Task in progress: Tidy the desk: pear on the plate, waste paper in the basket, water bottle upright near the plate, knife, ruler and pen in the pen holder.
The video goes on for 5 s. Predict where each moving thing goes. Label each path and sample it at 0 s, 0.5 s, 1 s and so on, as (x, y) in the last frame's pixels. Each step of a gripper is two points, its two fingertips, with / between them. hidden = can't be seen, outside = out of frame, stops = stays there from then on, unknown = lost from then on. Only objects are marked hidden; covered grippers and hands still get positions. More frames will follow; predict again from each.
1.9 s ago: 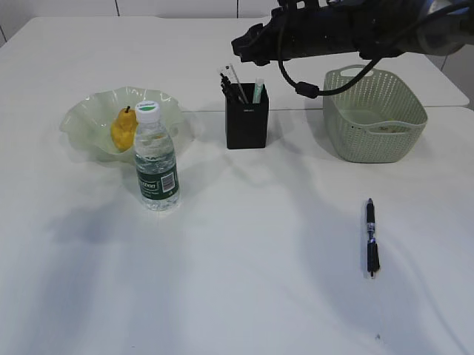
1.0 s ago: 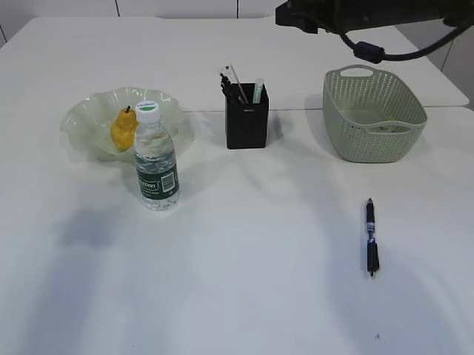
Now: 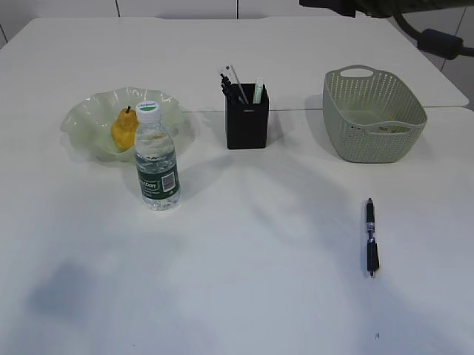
robot's right gripper: outside outside outside outside outside outside outside outside outside (354, 11)/(375, 6) (340, 38)/(361, 32)

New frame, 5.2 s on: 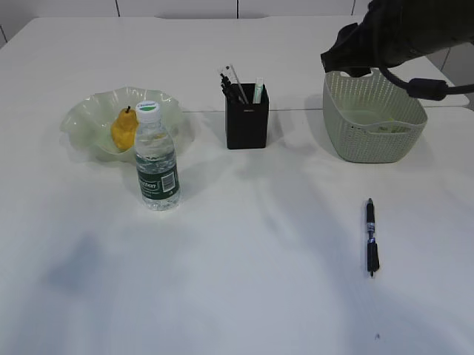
robot's right gripper: (332, 62)/(351, 54) (346, 81)/(366, 73) (382, 98)/(403, 88) (405, 132)/(427, 123) (375, 190)/(398, 186) (387, 217)/(422, 218) (375, 232)/(409, 238) (362, 246)/(394, 251) (361, 251)/(393, 257) (362, 259)/(394, 264) (365, 260)/(390, 264)

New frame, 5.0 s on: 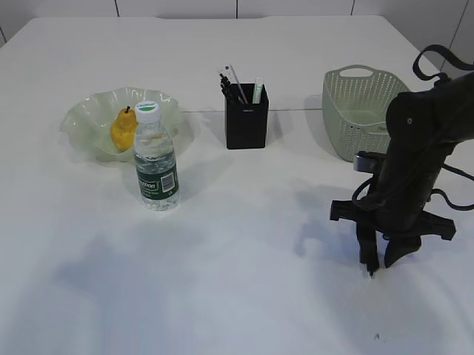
black ballpoint pen: (372, 237) (375, 240) (376, 229) (360, 180) (344, 132) (322, 104) (291, 124) (283, 129) (283, 129) (280, 130) (273, 130)
robot's left gripper: outside outside outside outside outside outside outside outside outside outside (32, 75)/(57, 134)
robot's right gripper: (367, 260)/(388, 264) (375, 264)/(384, 265) (381, 253)/(390, 252) (396, 224)/(404, 222) (361, 176)/(368, 175) (339, 140)/(345, 139) (304, 168)/(310, 165) (304, 169)/(310, 165) (304, 169)/(310, 165) (304, 168)/(310, 165) (290, 170)/(297, 168)

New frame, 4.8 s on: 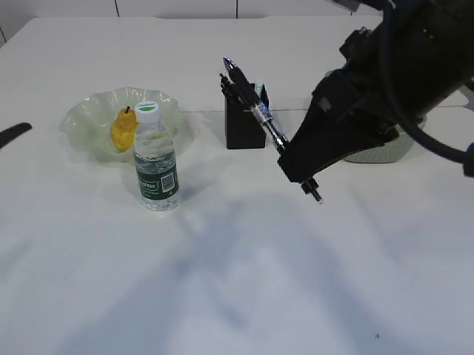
black ballpoint pen: (273, 130) (273, 131) (260, 131) (246, 130) (236, 127) (227, 123) (221, 121) stops
robot's left gripper: outside/(15, 122) (108, 89)/(119, 145) (184, 94)/(180, 145) (207, 93)/(197, 140) (228, 114)/(213, 157) (240, 87)/(225, 130) (239, 83)/(224, 125) (234, 99)/(219, 141) (230, 108)/(220, 135) (226, 117)/(223, 125) (226, 118)/(224, 125)
robot's right gripper: (291, 170)/(298, 168) (290, 171)/(297, 169) (274, 178)/(282, 177) (257, 175)/(264, 175) (245, 160)/(253, 160) (241, 155)/(249, 156) (241, 155)/(249, 156) (241, 155)/(249, 156) (242, 156)/(249, 157) (242, 157)/(250, 158) (237, 156)/(254, 158)

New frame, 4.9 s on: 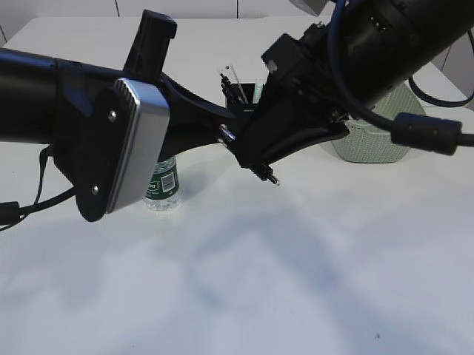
black ballpoint pen: (218, 126) (218, 102) (206, 84) (193, 67) (187, 58) hidden hidden hidden hidden (275, 27) (271, 33)
robot's left gripper: (226, 118)/(224, 125) (226, 97)/(224, 105) (211, 66)/(212, 73) (196, 51)/(199, 57) (202, 48)/(206, 52) outside outside outside outside (284, 17)/(287, 18) (275, 29)/(279, 30)
robot's right gripper: (239, 157)/(253, 158) (239, 139)/(265, 139) (268, 147)/(292, 140) (292, 153)/(315, 142) (318, 142)/(346, 133) (346, 142)/(377, 131) (357, 150)/(388, 137) (361, 159)/(391, 145) (363, 161)/(393, 146) (360, 166)/(390, 152) (360, 166)/(390, 152)

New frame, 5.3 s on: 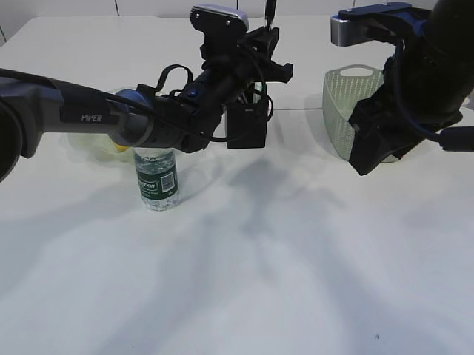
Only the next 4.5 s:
black ballpoint pen: (267, 37) (267, 41) (267, 52) (267, 52) (265, 54) (250, 47) (227, 36) (214, 32) (212, 37) hidden
robot's left gripper: (275, 32)/(278, 32) (275, 37)/(278, 38) (275, 50)/(278, 51) (275, 51)/(278, 52) (272, 54)/(276, 55) (272, 62)/(276, 62) (261, 37)/(265, 37) (212, 34)/(216, 35) (219, 39)/(223, 40) (224, 5)/(228, 6)

